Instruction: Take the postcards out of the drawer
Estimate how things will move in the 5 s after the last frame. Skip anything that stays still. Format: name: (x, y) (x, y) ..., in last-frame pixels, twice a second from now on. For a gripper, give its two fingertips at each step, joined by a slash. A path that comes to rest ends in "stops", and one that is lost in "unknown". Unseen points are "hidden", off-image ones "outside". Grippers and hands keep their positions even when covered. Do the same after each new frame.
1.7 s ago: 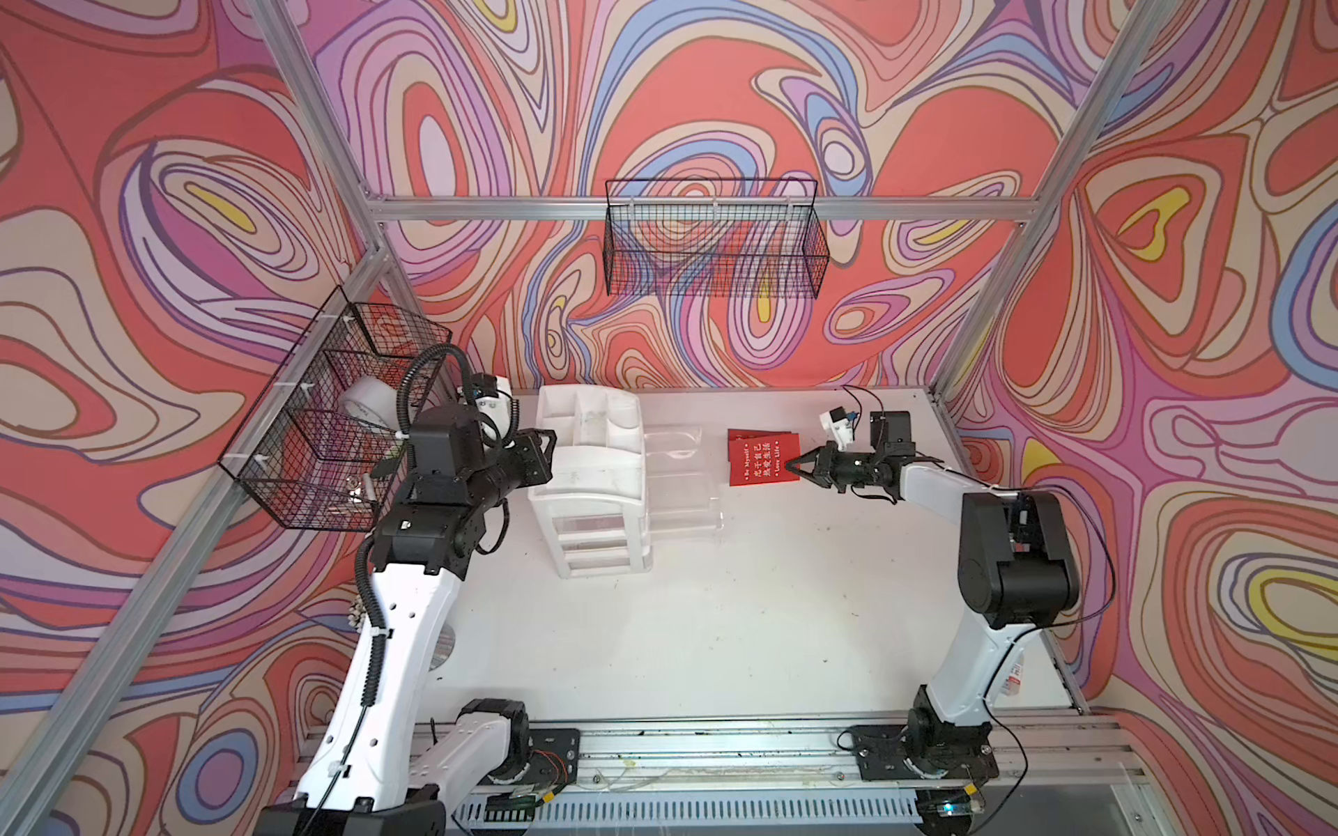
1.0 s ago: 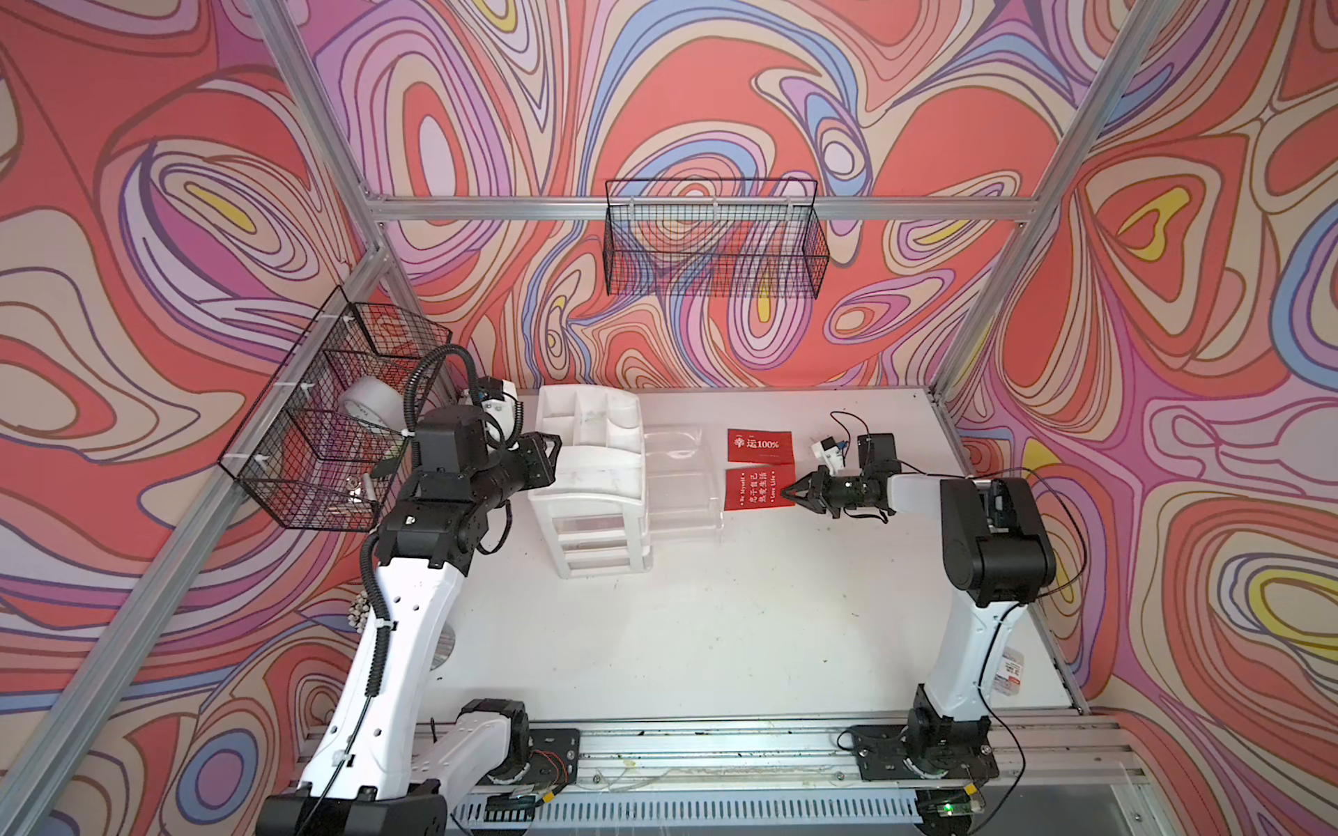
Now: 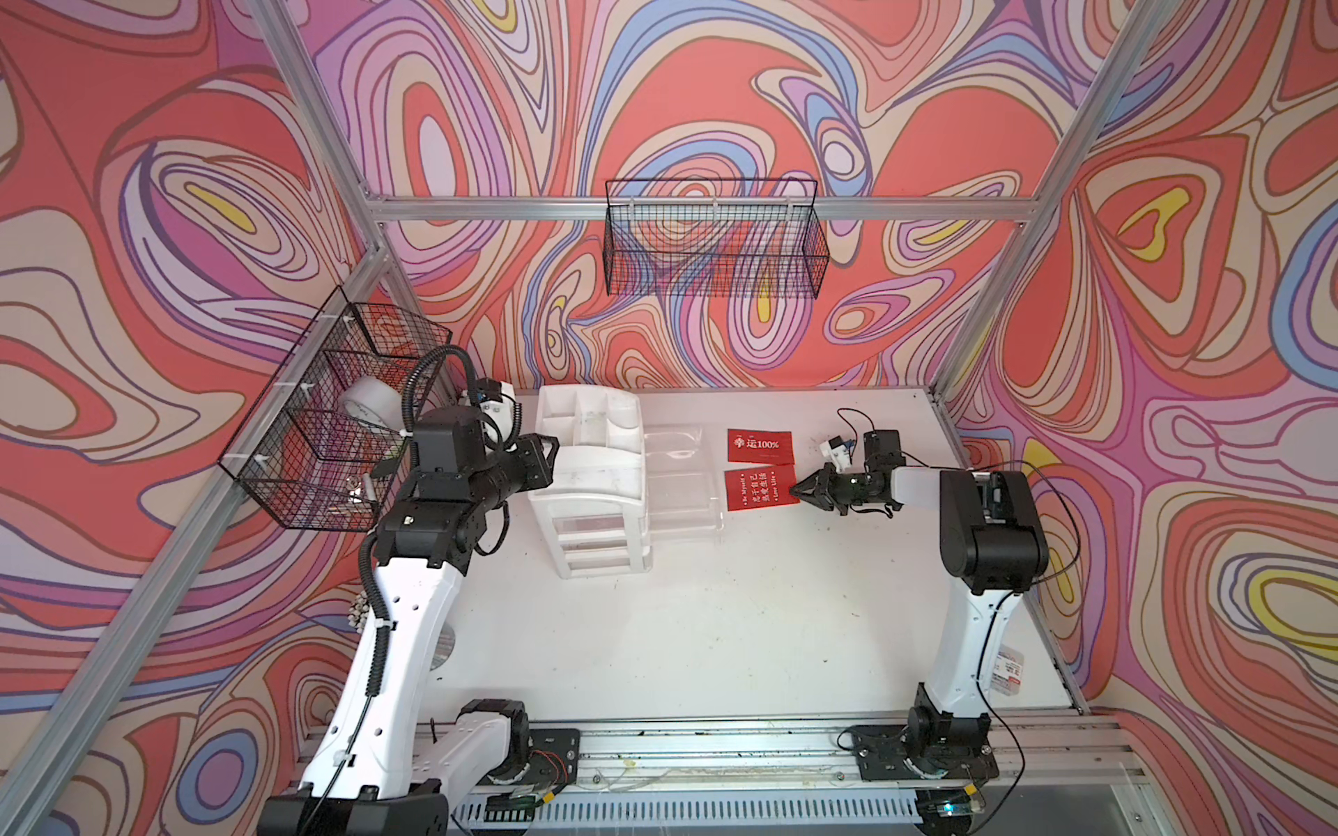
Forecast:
clear plastic drawer: (679, 479) (679, 479) (679, 479) (679, 479) (679, 479) (679, 479) (679, 479) (667, 479) (647, 479) (628, 479) (608, 479)
robot's right gripper: (791, 491)/(793, 493) (797, 489)/(800, 492) (799, 493)/(805, 499) (813, 475)/(823, 481) (811, 466)/(819, 471) (768, 479)/(776, 483) (732, 483)/(740, 487) (710, 478)/(718, 481) (693, 484)/(701, 487) (678, 495)/(686, 497) (658, 499)/(666, 501)

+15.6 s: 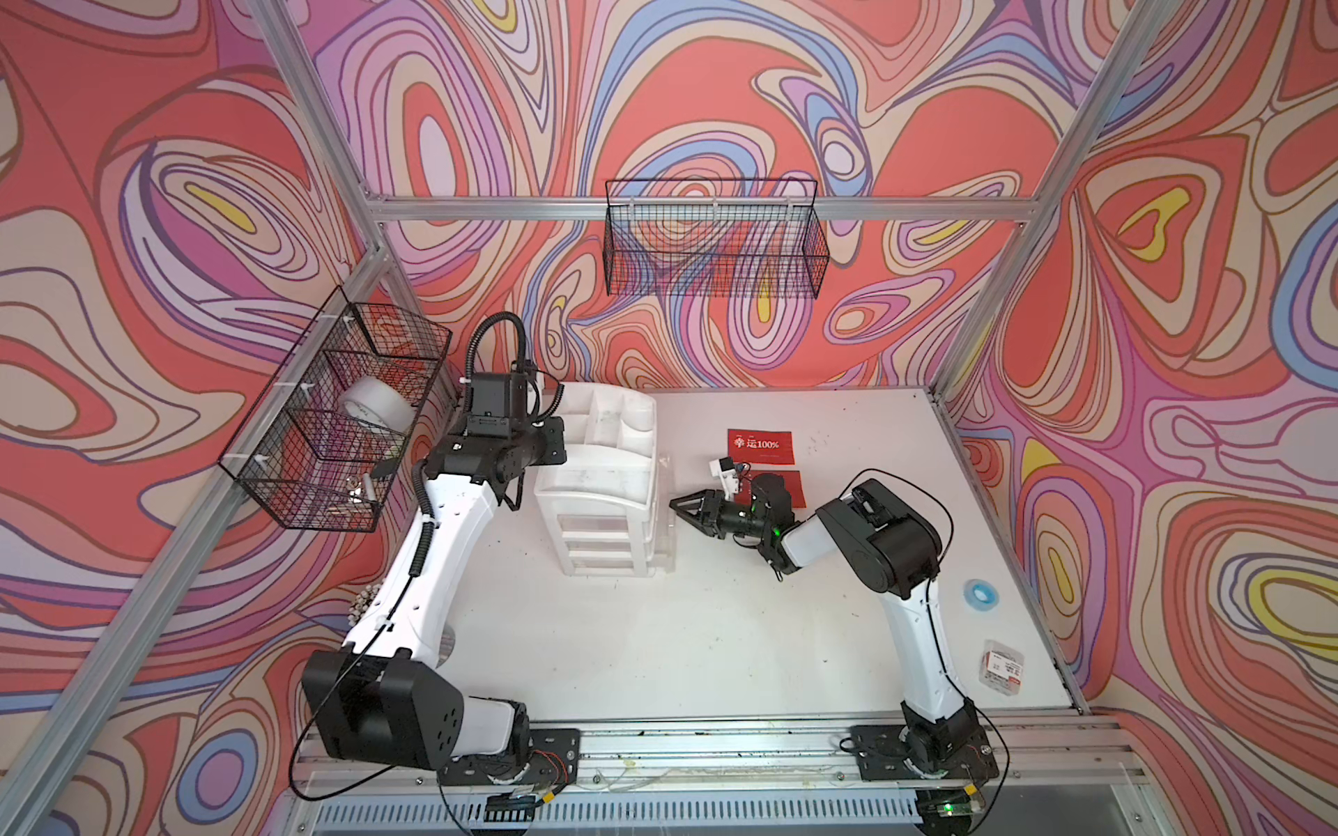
clear plastic drawer: (627, 510) (627, 510) (627, 510) (627, 510) (627, 510) (627, 510) (627, 510) (643, 510) (672, 510) stops
robot's right gripper: (671, 503)/(676, 510) (673, 505)/(678, 512) (679, 485)/(689, 491) (661, 460)/(675, 462) (673, 485)/(685, 486) (666, 493)/(674, 493) (669, 495)/(672, 496) (678, 496)/(680, 496) (718, 494)/(719, 494) (712, 490)/(723, 490) (701, 480)/(712, 480)

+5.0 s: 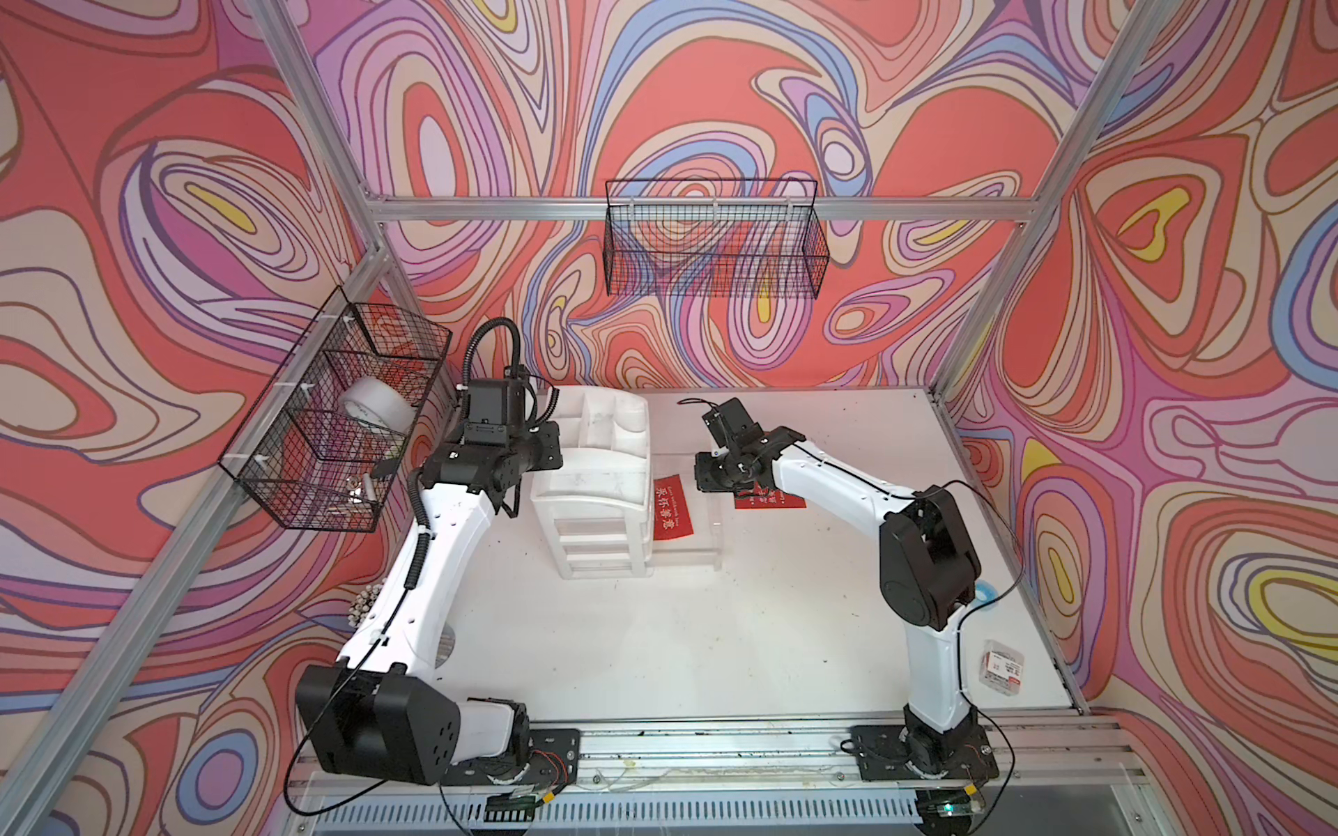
red postcard with large characters: (667, 508) (667, 508) (664, 508) (659, 508) (655, 510) (651, 509) (650, 506) (648, 506) (648, 510) (652, 514) (682, 479)
robot's left gripper: (543, 439)/(546, 439) (543, 439)/(546, 439) (543, 439)/(546, 439) (543, 439)/(546, 439) (543, 439)/(546, 439) (544, 439)/(547, 439) (544, 440)/(547, 439) (545, 440)/(548, 439) (550, 440)/(553, 440) (545, 441)/(551, 441) (532, 411)/(549, 410)
robot's right gripper: (698, 479)/(709, 479) (674, 499)/(689, 499) (670, 500)/(685, 500) (664, 501)/(677, 502) (660, 501)/(670, 502) (658, 503)/(666, 505) (655, 496)/(662, 498) (655, 499)/(658, 499) (655, 506)/(657, 506) (660, 505)/(660, 505) (692, 467)/(692, 467)

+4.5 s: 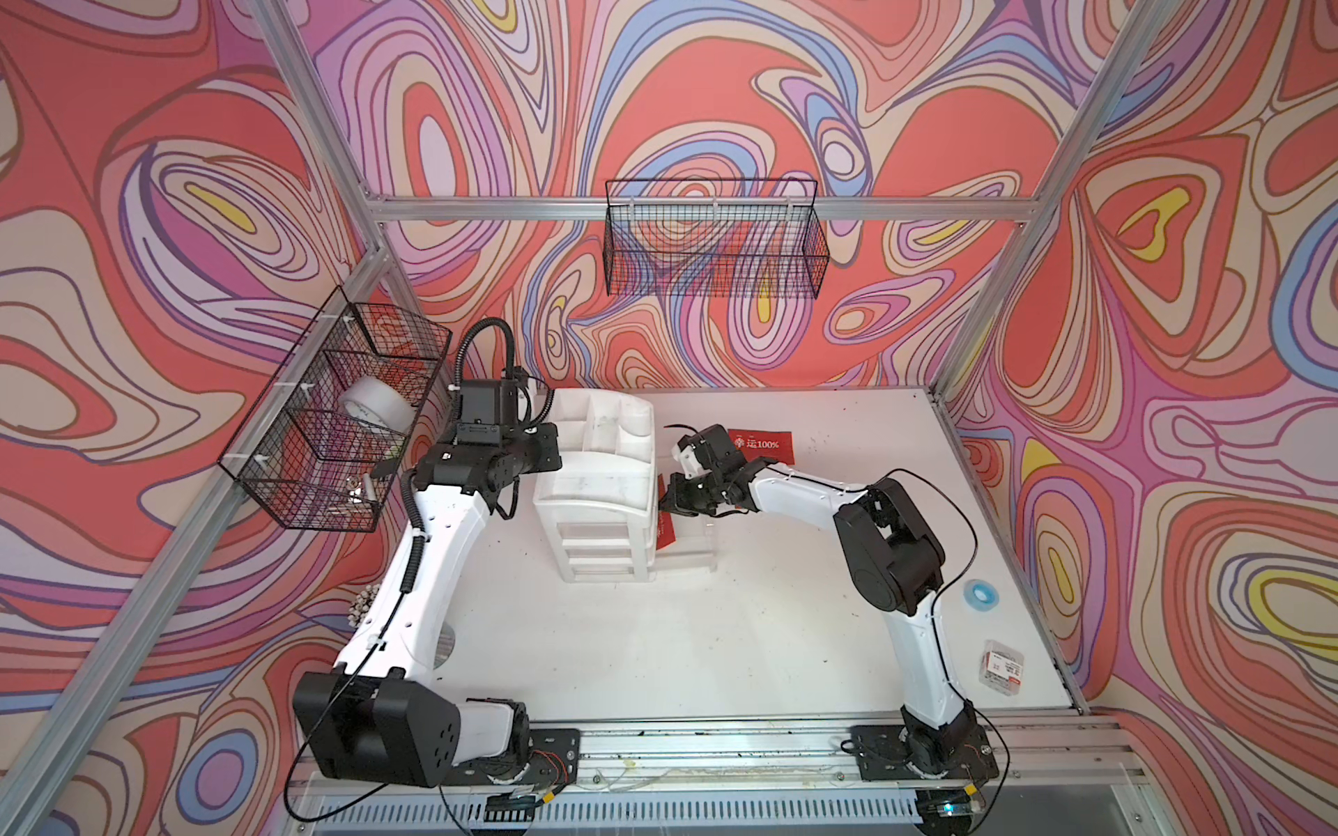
red postcard with large characters: (652, 514) (682, 479) (734, 439) (740, 475) (735, 484) (732, 483) (720, 479) (709, 458) (712, 422) (724, 410) (727, 405)
robot's left gripper: (545, 441)/(551, 441) (532, 411)/(549, 410) (592, 415)/(608, 420) (679, 451)/(691, 462) (691, 452)/(702, 463) (705, 472)/(707, 474) (705, 474)/(705, 474) (692, 453)/(692, 453) (695, 418)/(695, 418) (710, 411)/(710, 411) (705, 407)/(705, 407)
robot's right gripper: (660, 505)/(660, 505) (692, 467)/(692, 467) (743, 429)/(743, 429) (738, 469)/(738, 469) (737, 470)/(737, 470) (735, 473)/(735, 473) (727, 469)/(730, 458) (760, 411)/(771, 407) (756, 419)/(765, 421) (744, 412)/(749, 413) (744, 409)/(745, 409)

